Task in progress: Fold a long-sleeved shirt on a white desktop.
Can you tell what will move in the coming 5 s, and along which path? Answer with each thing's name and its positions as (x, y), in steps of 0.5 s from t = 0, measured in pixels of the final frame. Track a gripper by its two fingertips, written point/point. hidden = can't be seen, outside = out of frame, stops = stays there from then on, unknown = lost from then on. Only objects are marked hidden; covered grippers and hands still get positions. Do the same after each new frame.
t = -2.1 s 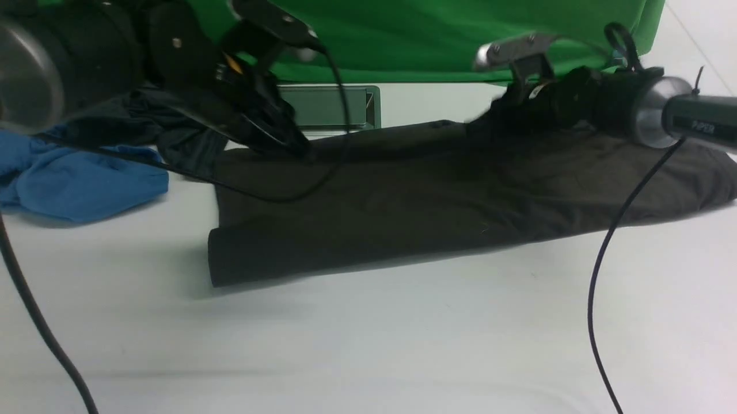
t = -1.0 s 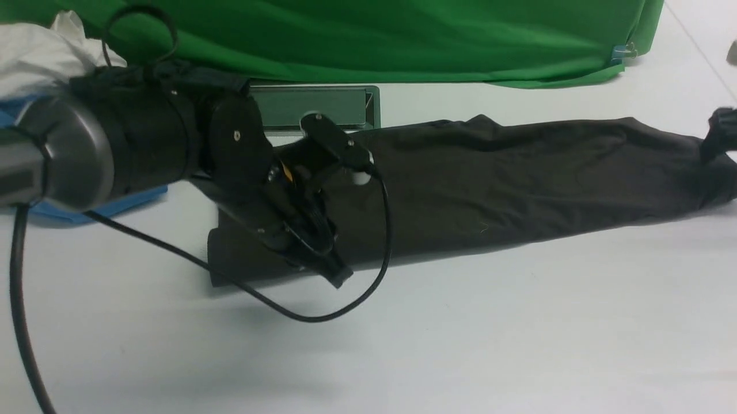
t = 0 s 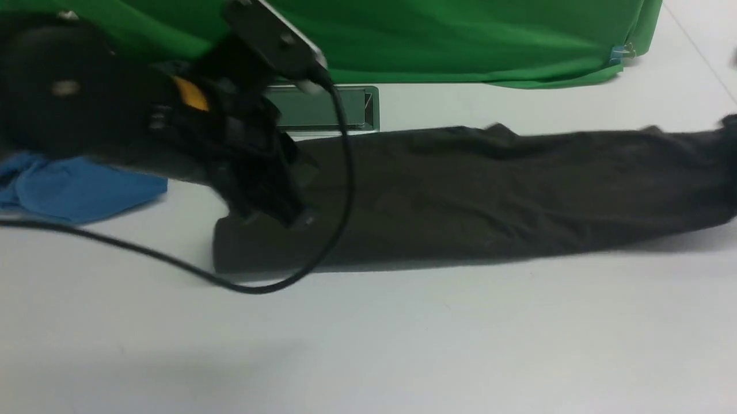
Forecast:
dark grey long-sleeved shirt: (472, 197) (515, 202) (486, 198) (442, 196) (425, 200) stops
robot's left gripper: (306, 172)/(307, 174) (234, 134)/(236, 136) (226, 120)/(228, 122) (226, 121)/(228, 123) (226, 123)/(228, 125) (292, 142)/(293, 143) (326, 187)/(327, 188) (276, 225)/(277, 225) (248, 117)/(249, 118) (172, 79)/(174, 80) (70, 208)/(73, 210)
robot's right gripper: (732, 170)/outside outside (559, 19)/(566, 20) (384, 90)/(391, 90) (303, 104)/(345, 117) (507, 64)/(510, 63) (534, 201)/(535, 201) (540, 214)/(542, 214) (518, 244)/(520, 244) (510, 133)/(512, 132) (507, 150)/(509, 150)

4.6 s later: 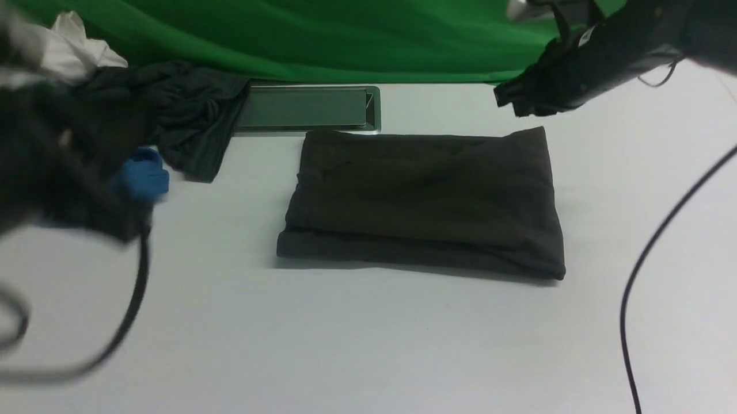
robot's left gripper: (145, 113)/(147, 114) (34, 219)/(37, 220) (16, 234)/(19, 236) (74, 277)/(77, 279) (89, 297)/(92, 298) (90, 298)/(92, 299) (90, 299)/(92, 301) (89, 299)/(91, 301) (88, 297)/(90, 299) (85, 294)/(87, 295) outside
robot's right gripper: (517, 111)/(519, 111) (506, 141)/(508, 141) (611, 19)/(614, 18) outside outside outside outside outside outside outside outside

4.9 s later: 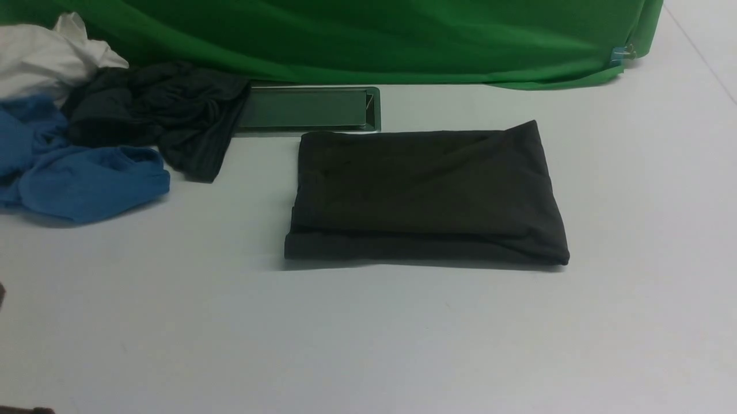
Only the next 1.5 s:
robot's left gripper: outside (55, 354)/(58, 355) stops

